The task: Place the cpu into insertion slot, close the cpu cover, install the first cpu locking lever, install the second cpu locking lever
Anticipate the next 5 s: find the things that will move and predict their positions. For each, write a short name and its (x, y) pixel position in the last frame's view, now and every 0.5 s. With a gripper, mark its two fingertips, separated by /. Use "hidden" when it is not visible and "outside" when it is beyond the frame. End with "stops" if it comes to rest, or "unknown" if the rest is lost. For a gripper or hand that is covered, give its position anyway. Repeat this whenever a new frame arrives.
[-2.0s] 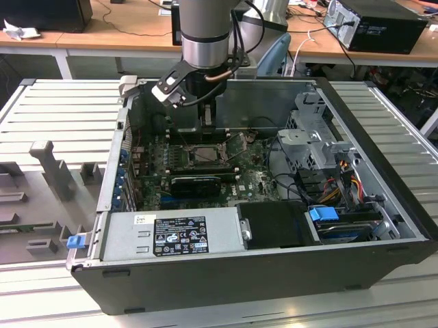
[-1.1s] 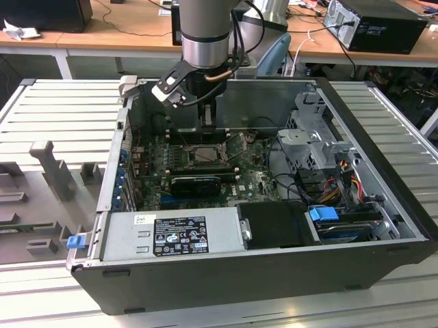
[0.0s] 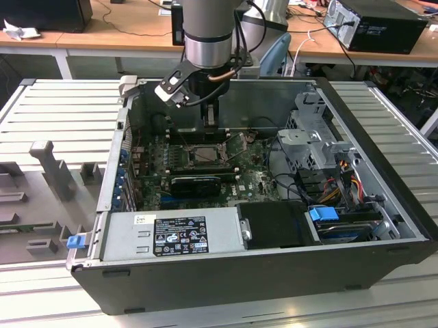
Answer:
gripper: (210, 141)/(210, 141) (211, 141)/(211, 141) (212, 141)/(212, 141) (214, 141)/(214, 141) (215, 141)/(215, 141) (216, 141)/(216, 141) (216, 141)/(216, 141) (217, 141)/(217, 141) (220, 141)/(220, 141) (221, 138)/(221, 138) (226, 138)/(226, 138)

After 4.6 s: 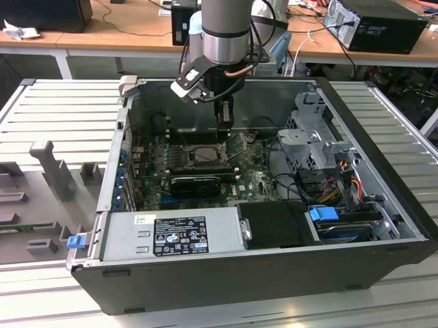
gripper: (222, 138)/(222, 138) (227, 138)/(227, 138) (232, 138)/(232, 138) (234, 138)/(234, 138) (236, 138)/(236, 138) (237, 138)/(237, 138) (238, 138)/(238, 138) (239, 138)/(239, 138) (241, 138)/(241, 138) (247, 139)/(247, 138) (254, 140)/(254, 140)

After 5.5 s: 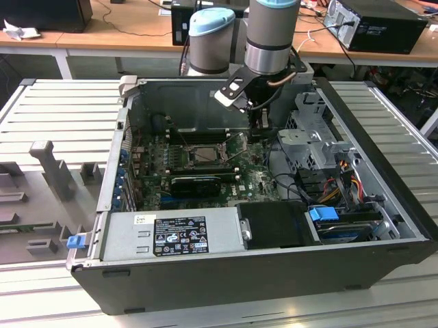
gripper: (254, 143)/(254, 143) (250, 143)/(250, 143) (248, 143)/(248, 143) (247, 143)/(246, 143) (246, 144)/(246, 143) (245, 144)/(245, 143) stops

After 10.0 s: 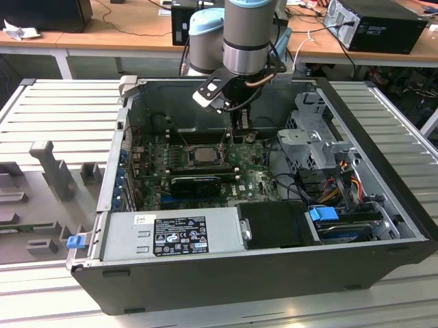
gripper: (237, 144)/(237, 144) (236, 144)/(236, 144) (236, 144)/(235, 144) (234, 144)/(234, 144) (233, 144)/(233, 144) (232, 144)/(232, 144) (232, 144)/(232, 144) (230, 144)/(230, 144) (229, 144)/(229, 144) (227, 144)/(227, 144) (223, 145)/(223, 145)

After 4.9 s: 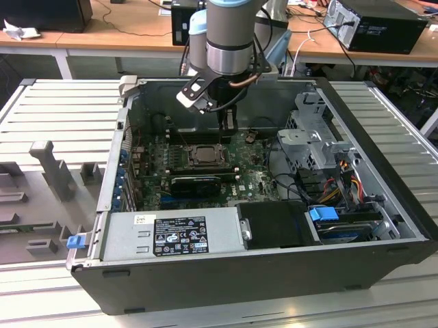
metal CPU socket cover: (220, 141) (214, 147) (208, 153) stops
gripper: (224, 144)/(224, 144) (216, 147)/(216, 147) (212, 149)/(212, 149) (207, 149)/(207, 149) (207, 146)/(207, 146) (207, 145)/(207, 145) stops

